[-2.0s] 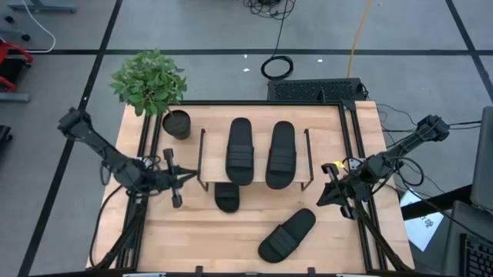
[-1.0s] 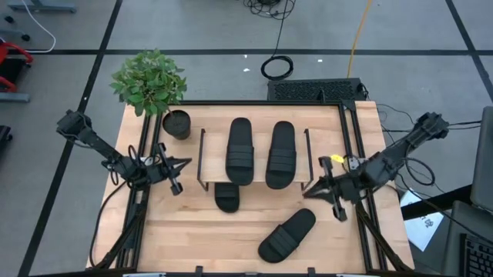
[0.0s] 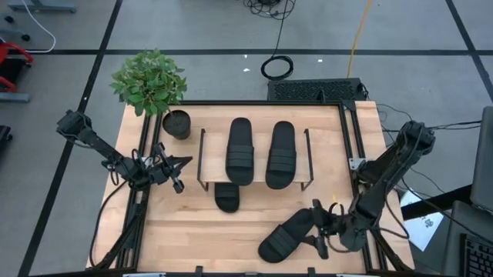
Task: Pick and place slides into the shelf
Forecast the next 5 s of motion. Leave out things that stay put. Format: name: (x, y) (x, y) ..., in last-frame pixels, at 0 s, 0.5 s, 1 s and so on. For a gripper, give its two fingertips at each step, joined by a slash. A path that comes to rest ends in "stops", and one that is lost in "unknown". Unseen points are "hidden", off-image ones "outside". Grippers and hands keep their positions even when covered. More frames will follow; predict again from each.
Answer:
black slide sandal: (287, 235) (287, 235) (287, 235) (285, 237) (281, 241) (278, 242) (276, 243) (277, 237) (269, 225) stops
robot's right gripper: (295, 240)/(294, 225) (297, 245)/(296, 233) (294, 244)/(295, 234) (293, 245)/(294, 235) (287, 253)/(288, 242) (281, 254)/(280, 241) (278, 259)/(277, 250) (276, 249)/(276, 249) (270, 237)/(270, 237) (269, 239)/(267, 232) (271, 238)/(268, 229)

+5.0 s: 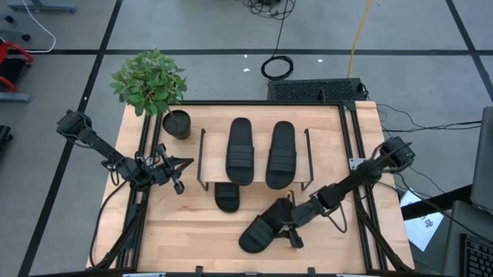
black slide sandal: (267, 225) (267, 225) (267, 225) (266, 225) (266, 220) (265, 219) (265, 219) (265, 219) (265, 217) (264, 211) (263, 205)
robot's right gripper: (271, 238)/(268, 229) (271, 237)/(268, 228) (257, 250)/(257, 250) (257, 256)/(257, 256) (263, 245)/(263, 245) (272, 241)/(272, 241) (266, 256)/(266, 256) (266, 265)/(266, 265) (262, 253)/(262, 253) (261, 243)/(261, 243) (261, 235)/(261, 235)

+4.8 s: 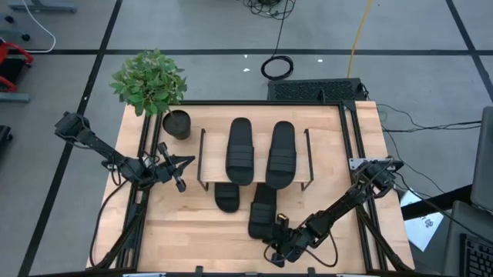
black slide sandal: (263, 207) (263, 202) (263, 201) (263, 198) (263, 194) (263, 190) stops
robot's left gripper: (194, 157)/(195, 158) (194, 157)/(195, 158) (194, 157)/(195, 158) (194, 157)/(195, 158) (195, 157)/(195, 158) (195, 157)/(195, 158) (195, 157)/(195, 158) (194, 158)/(194, 159) (191, 161)/(191, 162) (182, 141)/(183, 143) (185, 145)/(186, 146)
robot's right gripper: (262, 239)/(262, 239) (261, 231)/(261, 231) (255, 241)/(255, 241) (257, 232)/(257, 232) (260, 224)/(260, 224) (260, 218)/(260, 218) (258, 226)/(258, 226) (269, 222)/(269, 222) (284, 196)/(284, 196) (310, 173)/(310, 173) (328, 154)/(328, 154)

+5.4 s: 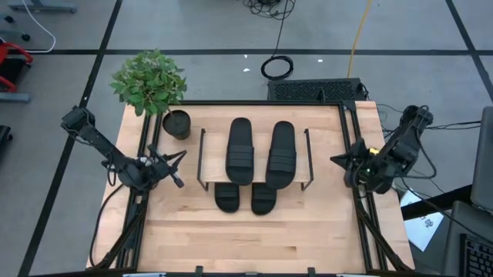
robot's left gripper: (186, 151)/(187, 152) (196, 166)/(196, 167) (200, 178)/(200, 179) (200, 183)/(200, 184) (200, 186)/(200, 187) (200, 189)/(200, 190) (201, 187)/(200, 189) (201, 184)/(201, 186) (200, 177)/(200, 179) (197, 170)/(197, 172) (192, 161)/(192, 161)
robot's right gripper: (331, 157)/(331, 157) (322, 165)/(322, 165) (314, 172)/(314, 172) (308, 177)/(308, 177) (306, 181)/(306, 181) (305, 186)/(305, 186) (305, 185)/(305, 185) (308, 182)/(308, 182) (310, 179)/(310, 179) (314, 172)/(314, 172) (322, 162)/(322, 162)

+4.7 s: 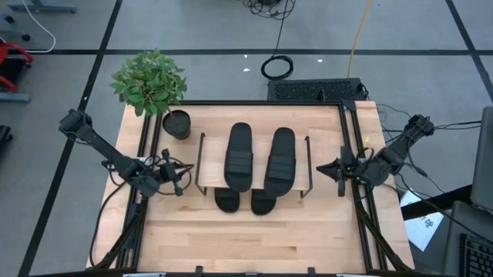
robot's left gripper: (194, 166)/(194, 167) (188, 157)/(188, 157) (179, 141)/(179, 141) (185, 143)/(185, 143) (194, 167)/(194, 167) (193, 153)/(193, 153) (189, 145)/(189, 145) (190, 147)/(190, 147) (192, 152)/(192, 152) (193, 155)/(193, 155) (193, 161)/(193, 161)
robot's right gripper: (317, 169)/(317, 169) (327, 157)/(327, 157) (330, 154)/(330, 154) (326, 170)/(326, 170) (315, 169)/(315, 169) (317, 157)/(317, 157) (320, 156)/(320, 156) (315, 163)/(315, 163) (310, 163)/(310, 163) (311, 170)/(311, 170) (308, 174)/(308, 174)

